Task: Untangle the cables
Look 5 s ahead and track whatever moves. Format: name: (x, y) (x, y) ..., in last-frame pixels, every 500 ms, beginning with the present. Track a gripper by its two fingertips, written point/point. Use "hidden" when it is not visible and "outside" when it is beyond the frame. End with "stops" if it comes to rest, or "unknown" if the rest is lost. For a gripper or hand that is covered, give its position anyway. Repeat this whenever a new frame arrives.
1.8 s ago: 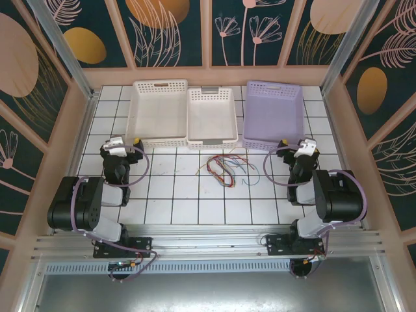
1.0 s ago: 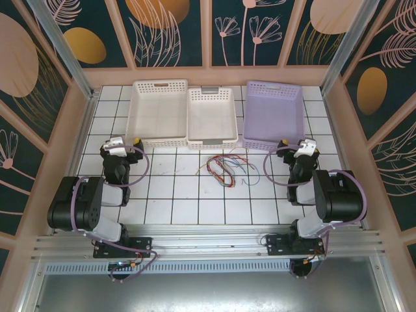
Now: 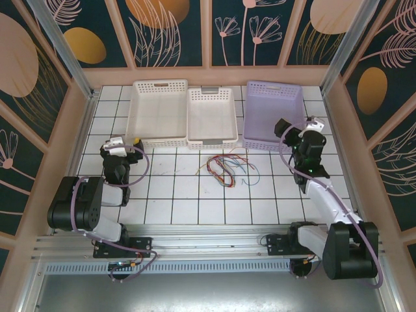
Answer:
bundle of red, yellow and blue cables: (226, 168) (226, 168) (226, 168) (226, 168) (226, 168) (226, 167) (225, 167) (224, 166) (215, 164) (206, 163) (203, 162)
robot's left gripper: (112, 142)/(135, 139) (112, 142)/(135, 139) (105, 130)/(129, 125) (111, 123)/(130, 115) (119, 143)/(137, 135) (124, 148)/(142, 139) (125, 148)/(143, 139) (137, 150)/(154, 143) (161, 164)/(174, 157) (179, 167)/(192, 162) (184, 163)/(187, 162)
robot's right gripper: (284, 120)/(303, 130) (287, 127)/(303, 138) (278, 135)/(293, 146) (255, 143)/(271, 150) (234, 170)/(250, 171) (229, 172)/(242, 171) (227, 176)/(235, 175) (228, 175)/(229, 175) (217, 170)/(218, 170) (210, 171)/(211, 170) (209, 169)/(210, 169)

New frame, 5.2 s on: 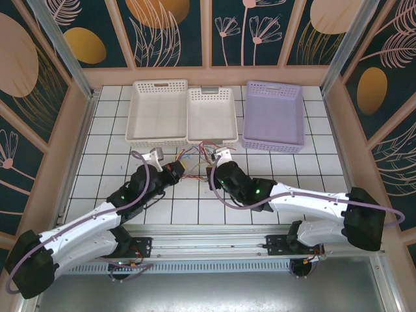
bundle of red, yellow and blue cables: (202, 162) (205, 165) (209, 173) (206, 171) (198, 171) (201, 173) (201, 174) (199, 173) (197, 172) (196, 170) (204, 166)
robot's left gripper: (182, 164)/(183, 163) (180, 169)/(180, 168) (180, 174)/(180, 173) (174, 170)/(175, 170) (167, 172)/(167, 171) (170, 171)/(171, 171) (169, 172)/(169, 172) (167, 172)/(168, 172) (168, 172)/(168, 172) stops
robot's right gripper: (210, 166)/(211, 166) (220, 168)/(221, 168) (226, 177)/(226, 177) (227, 170)/(229, 171) (240, 162)/(249, 167) (227, 171)/(240, 174) (211, 180)/(225, 181) (214, 182)/(227, 184) (206, 177)/(218, 179) (206, 170)/(207, 170) (216, 161)/(217, 161)

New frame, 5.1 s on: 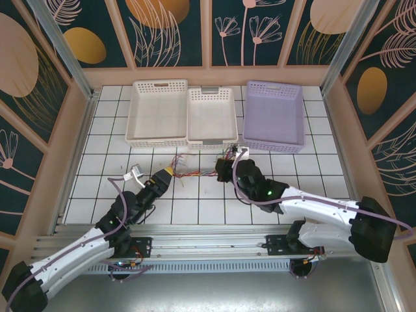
bundle of red, yellow and blue cables: (206, 165) (219, 158) (216, 162) (211, 153) (209, 151) (208, 148) (208, 144) (205, 146) (202, 150) (199, 155) (199, 159)
robot's left gripper: (166, 173)/(171, 169) (163, 169)/(173, 164) (163, 164)/(171, 162) (169, 175)/(176, 176) (167, 173)/(175, 177) (167, 171)/(175, 177) (167, 170)/(173, 176) (170, 170)/(177, 175) (173, 170)/(178, 174) (174, 171)/(176, 172) (175, 172)/(175, 172)
robot's right gripper: (219, 159)/(220, 159) (234, 150)/(234, 150) (234, 150)/(234, 150) (230, 141)/(230, 141) (226, 142)/(227, 142) (227, 139)/(227, 139) (227, 138)/(227, 139) (223, 141)/(223, 141) (219, 146)/(219, 147) (217, 150)/(217, 150) (215, 152)/(215, 152)

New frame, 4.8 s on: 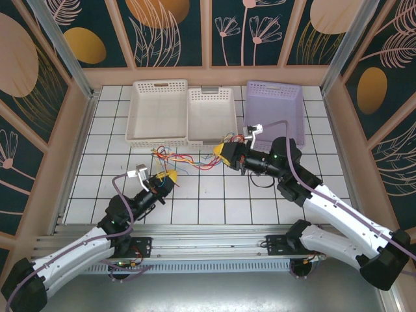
bundle of red, yellow and blue cables: (197, 157) (202, 162) (214, 166) (216, 167) (219, 168) (220, 169) (220, 169) (219, 169) (219, 167) (221, 154) (222, 151)
robot's left gripper: (175, 172)/(175, 172) (175, 173)/(175, 173) (179, 181)/(180, 181) (181, 182)/(181, 182) (185, 177)/(185, 177) (187, 172)/(187, 172) (188, 170)/(188, 170) (184, 168)/(184, 168) (169, 158)/(170, 158) (157, 144)/(158, 144) (145, 146)/(146, 146)
robot's right gripper: (215, 150)/(215, 151) (219, 156)/(219, 157) (237, 165)/(237, 166) (240, 166)/(245, 171) (231, 163)/(240, 167) (198, 185)/(208, 184) (191, 190)/(199, 187) (196, 183)/(196, 183) (236, 157)/(236, 157) (269, 138)/(269, 138) (293, 133)/(293, 133)

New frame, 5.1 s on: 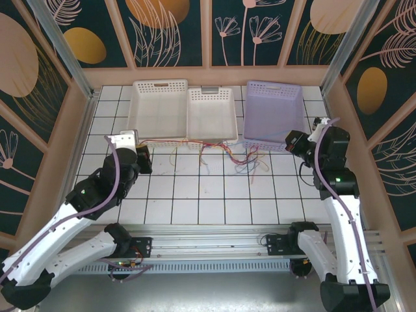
bundle of red, yellow and blue cables: (222, 151) (217, 166) (217, 167) (217, 168) (215, 169) (209, 171) (203, 173) stops
robot's left gripper: (143, 146)/(143, 146) (162, 150)/(162, 150) (172, 149)/(173, 149) (175, 154)/(175, 154) (176, 154)/(176, 154) (172, 154)/(172, 154) (155, 155)/(156, 155) (168, 154)/(168, 154) (172, 153)/(172, 153) (172, 153)/(172, 153) (157, 153)/(158, 153)
robot's right gripper: (289, 134)/(289, 134) (265, 141)/(273, 144) (223, 169)/(232, 168) (193, 181)/(201, 180) (178, 175)/(185, 173) (183, 168)/(183, 168) (219, 158)/(219, 158) (183, 181)/(193, 177) (166, 180)/(177, 176) (164, 174)/(168, 173) (196, 166)/(196, 166)

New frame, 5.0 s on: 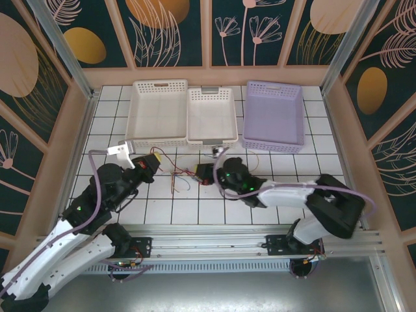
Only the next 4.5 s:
bundle of red, yellow and blue cables: (202, 173) (206, 164) (214, 160) (222, 157) (217, 158) (216, 174) stops
robot's left gripper: (158, 153)/(158, 153) (143, 149)/(144, 149) (124, 139)/(125, 139) (114, 139)/(115, 139) (94, 140)/(94, 140) (124, 144)/(125, 144) (160, 145)/(160, 145) (166, 145)/(166, 145) stops
robot's right gripper: (195, 166)/(195, 166) (244, 141)/(244, 141) (278, 127)/(278, 127) (305, 128)/(305, 128) (320, 139)/(320, 139) (314, 147)/(314, 147) (269, 150)/(279, 155) (224, 181)/(237, 182) (219, 174)/(230, 174) (221, 177)/(229, 177)

